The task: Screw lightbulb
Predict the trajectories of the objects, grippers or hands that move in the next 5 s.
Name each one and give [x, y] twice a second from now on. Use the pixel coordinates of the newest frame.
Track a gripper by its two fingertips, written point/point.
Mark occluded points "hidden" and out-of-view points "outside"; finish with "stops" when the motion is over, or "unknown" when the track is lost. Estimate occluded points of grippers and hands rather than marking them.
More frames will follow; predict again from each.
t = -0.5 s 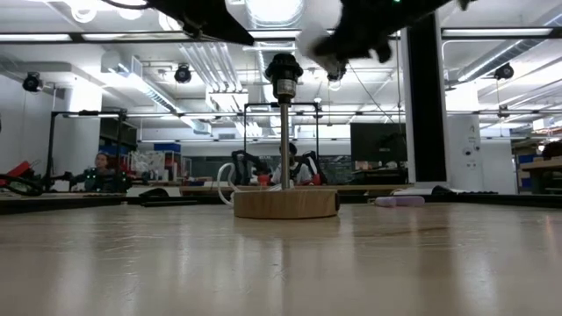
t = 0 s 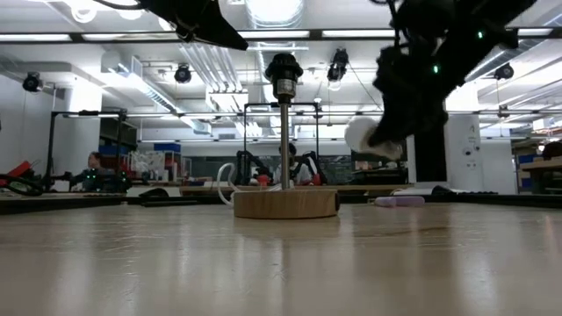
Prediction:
white lightbulb: [371, 139] [375, 166] [378, 194] stops
robot's left gripper: [246, 47]/[246, 47] [246, 47]/[246, 47] [243, 56]/[243, 56] [190, 29]/[190, 29] [156, 27]/[156, 27] [141, 34]/[141, 34] [141, 65]/[141, 65] [147, 97]/[147, 97] [147, 122]/[147, 122] [146, 136]/[146, 136] [145, 145]/[145, 145]
robot's right gripper: [367, 132]/[374, 134] [380, 198]/[388, 196] [374, 197]/[388, 194] [374, 123]/[388, 131] [406, 41]/[405, 57] [428, 15]/[421, 37] [466, 5]/[444, 32] [479, 5]/[445, 40] stops

